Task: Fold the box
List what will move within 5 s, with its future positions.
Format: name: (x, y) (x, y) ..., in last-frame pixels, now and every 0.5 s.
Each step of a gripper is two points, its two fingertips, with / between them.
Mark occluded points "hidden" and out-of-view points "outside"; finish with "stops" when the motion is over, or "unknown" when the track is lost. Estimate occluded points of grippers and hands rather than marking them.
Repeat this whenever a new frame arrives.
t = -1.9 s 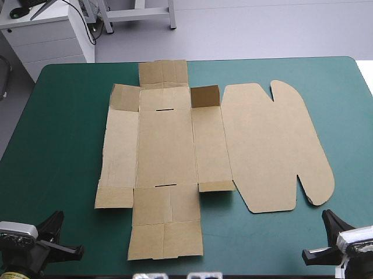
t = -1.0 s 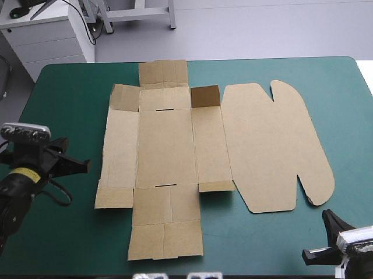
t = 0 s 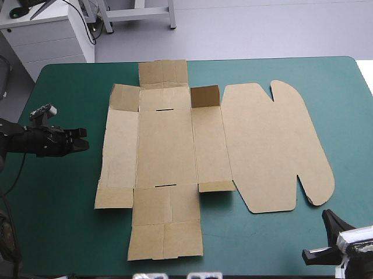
left gripper: (89, 144)/(87, 148) (96, 153)/(91, 158) (103, 162)/(94, 168) (113, 161)/(103, 168) (116, 163)/(110, 168) (117, 163)/(112, 166) (122, 162)/(110, 171) (131, 161)/(115, 173) (137, 161)/(124, 171) (133, 164)/(131, 167) (130, 154)/(128, 156)

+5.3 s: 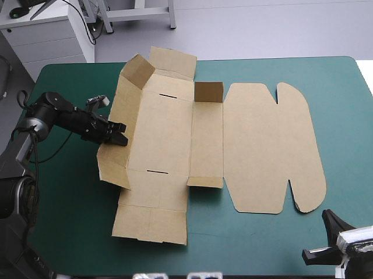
brown cardboard box: (202, 147) (192, 154) (211, 183) (204, 183) (207, 185) (212, 190) (215, 195) (215, 195) (214, 196) (212, 197) (210, 197)
left gripper: (128, 142)/(125, 144) (115, 137)/(112, 137) (129, 123)/(127, 121) (152, 110)/(151, 108) (175, 104)/(175, 101) (180, 115)/(180, 112) (183, 124)/(183, 121) stops
right gripper: (324, 211)/(329, 210) (324, 211)/(329, 210) (324, 211)/(329, 210) (324, 211)/(329, 210) (324, 211)/(329, 210) (324, 211)/(329, 210) (323, 192)/(328, 191) (308, 135)/(312, 133) (289, 108)/(293, 107) (285, 128)/(289, 127) (283, 135)/(287, 134)

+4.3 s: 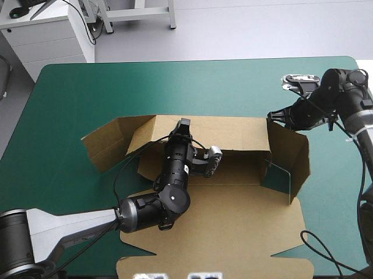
brown cardboard box: (212, 196) (211, 197) (209, 197) (207, 197) (207, 197) (207, 197) (206, 197) (205, 197) (204, 195) (203, 195) (204, 191)
left gripper: (184, 125)/(184, 122) (184, 125)/(184, 122) (184, 125)/(184, 122) (184, 125)/(184, 122) (183, 125)/(183, 122) (183, 125)/(183, 122) (183, 125)/(183, 122) (181, 124)/(181, 122) (180, 124)/(180, 121) (181, 127)/(182, 120) (194, 148)/(196, 127)
right gripper: (285, 126)/(289, 126) (284, 133)/(288, 132) (282, 140)/(286, 138) (277, 161)/(282, 159) (276, 163)/(282, 160) (260, 168)/(279, 161) (256, 169)/(276, 162) (250, 161)/(268, 155) (254, 153)/(262, 150) (254, 151)/(260, 148) (253, 143)/(258, 141)

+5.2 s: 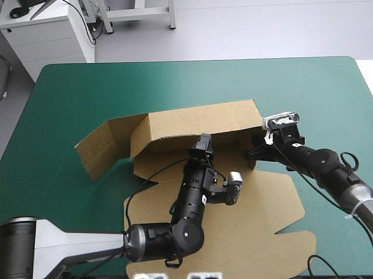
brown cardboard box: (206, 189) (205, 187) (204, 186) (205, 187) (208, 187) (216, 189) (214, 193) (213, 195) (213, 195) (213, 195) (214, 189)
left gripper: (203, 155)/(206, 135) (190, 156)/(188, 138) (159, 148)/(157, 135) (96, 132)/(99, 126) (62, 130)/(62, 124) (62, 128)/(61, 123) (64, 127)/(64, 122) stops
right gripper: (252, 138)/(257, 137) (253, 136)/(257, 134) (254, 134)/(258, 133) (255, 135)/(260, 134) (261, 137)/(266, 136) (276, 142)/(280, 141) (264, 136)/(269, 135) (254, 136)/(259, 135) (251, 136)/(266, 135) (254, 153)/(272, 151) (258, 147)/(264, 146)

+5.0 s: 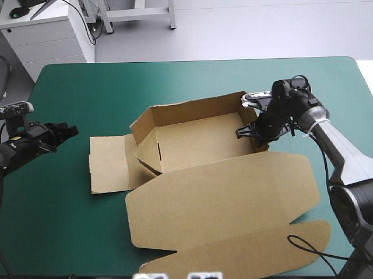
brown cardboard box: (214, 189) (233, 168) (227, 165) (220, 162) (217, 161) (220, 165) (221, 167) (222, 169) (222, 169) (220, 163) (218, 160)
left gripper: (66, 128)/(66, 123) (70, 129)/(69, 124) (91, 127)/(90, 123) (113, 126)/(112, 121) (133, 123)/(133, 118) (153, 117)/(153, 112) (153, 119)/(154, 111) (153, 120)/(156, 110) (152, 128)/(160, 116) (153, 140)/(171, 130) (150, 133)/(172, 126)
right gripper: (258, 146)/(263, 145) (282, 126)/(287, 124) (275, 123)/(280, 121) (268, 120)/(272, 119) (262, 119)/(267, 118) (260, 120)/(265, 119) (259, 122)/(264, 120) (258, 124)/(263, 122) (256, 121)/(261, 120) (253, 113)/(257, 112) (251, 112)/(256, 110)

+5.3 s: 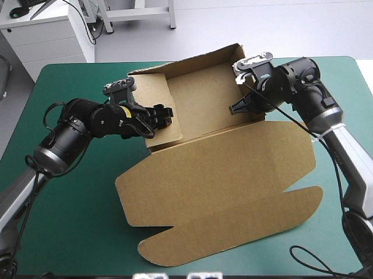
brown cardboard box: (215, 159) (216, 160) (209, 166) (205, 179) (204, 186) stops
left gripper: (147, 127)/(171, 122) (144, 120)/(153, 118) (144, 120)/(148, 119) (146, 130)/(150, 130) (146, 140)/(153, 140) (144, 140)/(157, 141) (142, 140)/(161, 141) (140, 101)/(158, 101) (109, 86)/(123, 85) (83, 137)/(93, 137) (59, 193)/(65, 194)
right gripper: (251, 112)/(255, 110) (251, 113)/(256, 111) (248, 118)/(252, 117) (244, 130)/(249, 129) (240, 139)/(247, 137) (234, 140)/(248, 137) (229, 141)/(250, 137) (228, 110)/(248, 107) (231, 97)/(239, 96) (232, 116)/(237, 115) (232, 138)/(237, 137)

